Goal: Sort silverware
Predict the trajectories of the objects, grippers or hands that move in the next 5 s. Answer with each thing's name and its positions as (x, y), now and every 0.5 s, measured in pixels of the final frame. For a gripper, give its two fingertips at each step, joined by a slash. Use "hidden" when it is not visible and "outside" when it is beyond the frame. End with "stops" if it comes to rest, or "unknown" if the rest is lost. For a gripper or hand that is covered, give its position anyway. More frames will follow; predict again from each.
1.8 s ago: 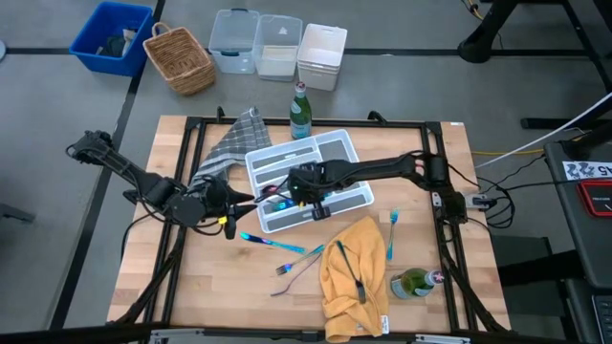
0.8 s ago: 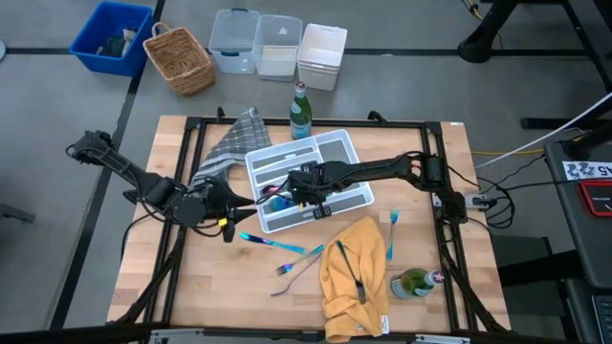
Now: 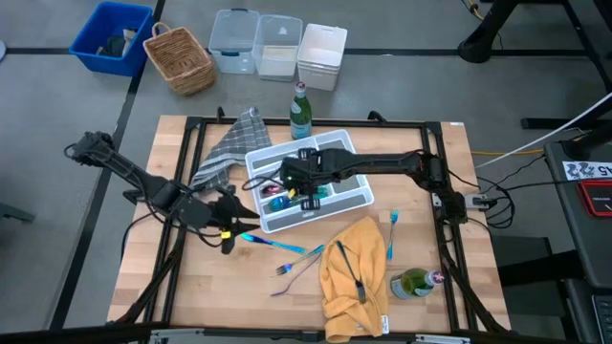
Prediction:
pink metallic utensil: (295, 277) (295, 277) (295, 277) (295, 277) (295, 277) (295, 274) (294, 271) (293, 267) (287, 247) (289, 214) (292, 190)
robot's left gripper: (260, 217)/(260, 225) (272, 229)/(271, 237) (272, 224)/(272, 232) (271, 213)/(272, 221) stops
robot's right gripper: (302, 185)/(302, 179) (301, 198)/(300, 193) (313, 237)/(311, 231) (309, 264)/(306, 258) (310, 269)/(307, 263) (316, 265)/(313, 260) (316, 261)/(315, 261) (311, 263)/(311, 263) (315, 236)/(315, 236) (320, 210)/(320, 210) (316, 195)/(316, 195)

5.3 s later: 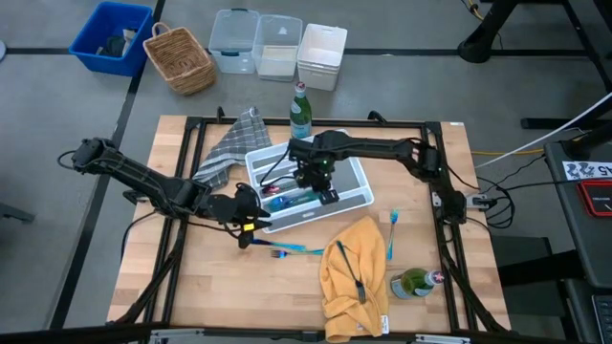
robot's left gripper: (271, 216)/(272, 223) (271, 216)/(272, 223) (271, 216)/(272, 223) (274, 219)/(274, 226) (282, 243)/(281, 251) (289, 250)/(288, 258) stops
robot's right gripper: (315, 194)/(315, 194) (315, 195)/(315, 195) (315, 191)/(314, 187) (316, 197)/(315, 193) (313, 200)/(312, 195) (314, 220)/(313, 214) (324, 236)/(323, 230) (326, 241)/(325, 235) stops

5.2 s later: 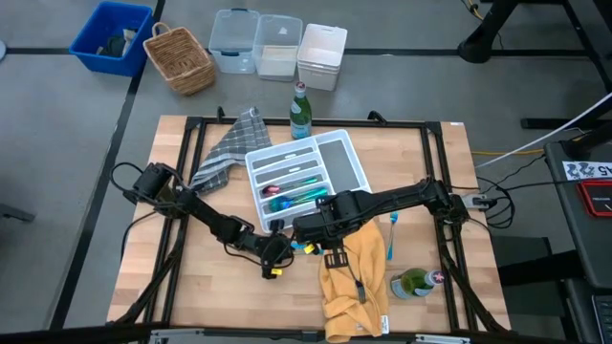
iridescent purple-tipped fork: (299, 253) (300, 253) (301, 252) (299, 223) (300, 199) stops
robot's left gripper: (293, 252)/(292, 258) (293, 254)/(293, 254) (296, 253)/(296, 254) (301, 218)/(301, 218) (293, 194)/(293, 195) (292, 199)/(292, 200) (291, 201)/(292, 204) stops
robot's right gripper: (326, 241)/(325, 235) (327, 240)/(326, 234) (330, 229)/(329, 223) (330, 230)/(330, 224) (338, 253)/(340, 247) (356, 264)/(359, 259) (350, 276)/(353, 272) (353, 276)/(357, 272) (349, 282)/(353, 278) (348, 284)/(351, 280) (350, 282)/(351, 282)

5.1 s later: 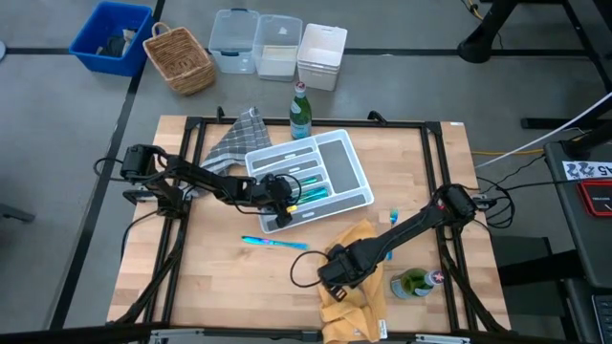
dark metal fork: hidden (338, 261) (317, 230) (291, 199) (280, 193) (270, 188) (267, 190) (262, 194) (263, 194) (267, 196) (278, 198)
robot's left gripper: (292, 199)/(295, 205) (301, 199)/(304, 206) (287, 189)/(289, 196) (273, 192)/(276, 198) (271, 208)/(272, 214) (271, 206)/(273, 212) (272, 208)/(273, 214) (271, 213)/(271, 213) (271, 214)/(271, 214) (269, 207)/(269, 207) (273, 199)/(273, 199)
robot's right gripper: (352, 281)/(352, 281) (348, 271)/(348, 271) (321, 241)/(321, 241) (287, 209)/(287, 209) (274, 201)/(274, 201) (270, 200)/(270, 200) (265, 200)/(265, 200) (264, 201)/(264, 201) (262, 206)/(266, 203) (293, 201)/(298, 197) (318, 194)/(323, 189)

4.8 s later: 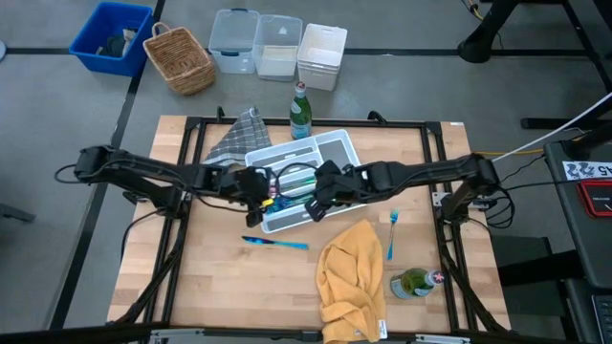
dark metal fork: (273, 197) (287, 201) (294, 201) stops
robot's left gripper: (272, 201)/(272, 201) (277, 201)/(277, 201) (280, 202)/(280, 202) (281, 201)/(281, 202) (280, 199)/(281, 204) (280, 197)/(281, 202) (276, 217)/(276, 222) (275, 223)/(275, 228) stops
robot's right gripper: (312, 194)/(317, 189) (322, 194)/(327, 189) (326, 195)/(331, 190) (326, 197)/(330, 191) (331, 207)/(335, 201) (341, 213)/(345, 207) (367, 219)/(373, 215) (387, 233)/(393, 230) (389, 231)/(395, 230) (389, 231)/(394, 230) (389, 230)/(389, 230)

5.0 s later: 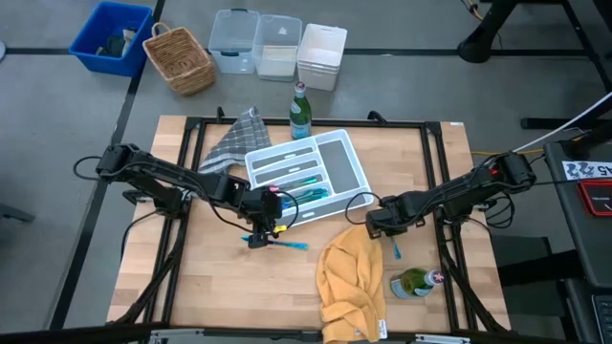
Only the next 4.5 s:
light blue fork: (391, 234) (390, 231) (365, 217) (338, 203) (306, 194) (296, 196) (294, 198) stops
robot's left gripper: (275, 223)/(275, 228) (275, 223)/(275, 228) (274, 223)/(274, 228) (256, 231)/(258, 236) (252, 241)/(254, 246) (251, 243)/(253, 248) (252, 244)/(254, 248) (268, 246)/(269, 251) (274, 237)/(275, 242) (280, 242)/(280, 248)
robot's right gripper: (389, 230)/(389, 230) (388, 227)/(388, 227) (378, 215)/(378, 215) (335, 205)/(335, 205) (307, 194)/(307, 194) (307, 195)/(307, 195) (306, 197)/(306, 196) (306, 199)/(305, 192) (315, 195)/(315, 188) (323, 211)/(323, 203)

